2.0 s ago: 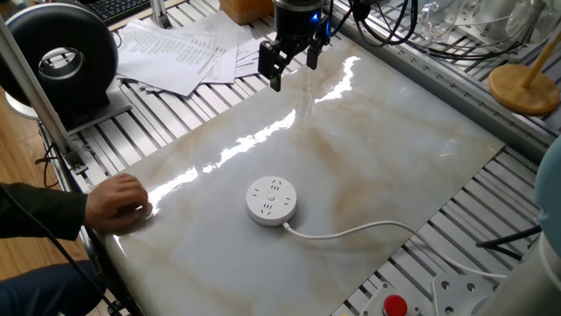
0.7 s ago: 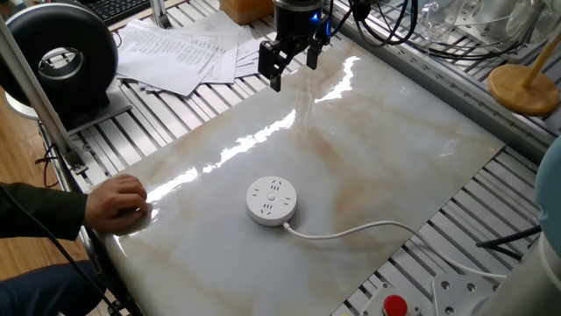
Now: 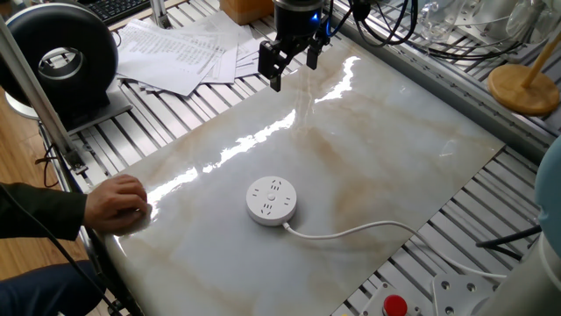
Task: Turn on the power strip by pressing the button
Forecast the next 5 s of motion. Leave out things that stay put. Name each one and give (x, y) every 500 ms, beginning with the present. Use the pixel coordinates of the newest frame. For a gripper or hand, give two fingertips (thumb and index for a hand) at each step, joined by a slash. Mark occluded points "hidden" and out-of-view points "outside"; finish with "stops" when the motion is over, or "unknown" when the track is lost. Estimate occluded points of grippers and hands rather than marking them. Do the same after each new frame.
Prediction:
round white power strip: (271, 200) (271, 200) (271, 200) (271, 200) (271, 200) (271, 200) (278, 187) (292, 170) (300, 175) (311, 167) (330, 142)
hand on the left: (142, 214)/(147, 211) (142, 214)/(147, 211) (141, 212)/(149, 200) (141, 214)/(147, 208) (142, 214)/(147, 210) (147, 213)/(152, 203) (207, 192)/(217, 176) (246, 182)/(255, 166) (239, 206)/(245, 196) (235, 215)/(241, 208) (231, 213)/(241, 206)
hand on the right: outside outside outside outside outside (178, 282)/(209, 279) (285, 209)/(295, 211) (297, 192)/(306, 192) (300, 199)/(308, 200) (309, 191)/(317, 192) (326, 164)/(335, 164)
gripper: (275, 88)/(309, 69) (275, 88)/(309, 69) (290, 81)/(290, 81) (285, 84)/(286, 84) (278, 94)/(279, 94) (282, 92)/(283, 92) (286, 91)/(287, 91) (287, 90)/(287, 90) (292, 99)/(293, 98) (292, 122)/(292, 122) (308, 139)/(308, 139)

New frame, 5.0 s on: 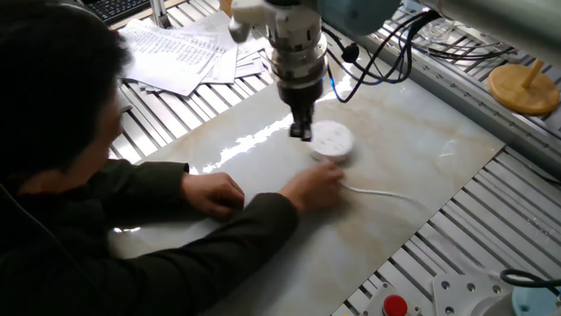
round white power strip: (330, 142) (354, 154) (363, 164) (330, 159) (326, 154) (326, 155) (318, 153) stops
hand on the right: (326, 164)/(335, 164) (342, 177)/(351, 178) (345, 183)/(354, 184) (328, 179)/(337, 180) (324, 174)/(333, 175) (322, 173)/(331, 175) stops
gripper: (304, 138)/(304, 138) (331, 129)/(331, 129) (330, 123)/(330, 123) (339, 130)/(338, 130) (333, 140)/(332, 140) (326, 139)/(326, 139) (324, 142)/(324, 141) (321, 143)/(321, 143) stops

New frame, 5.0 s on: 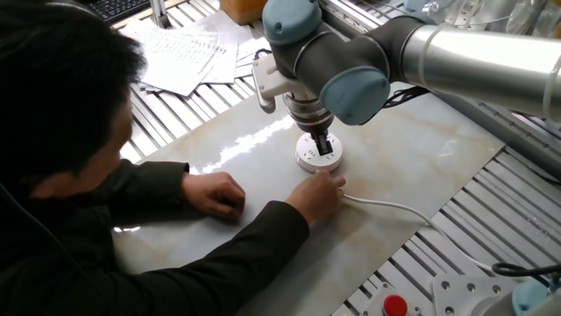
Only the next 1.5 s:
gripper: (320, 146)/(320, 145) (318, 148)/(318, 148) (319, 138)/(319, 138) (318, 132)/(318, 131)

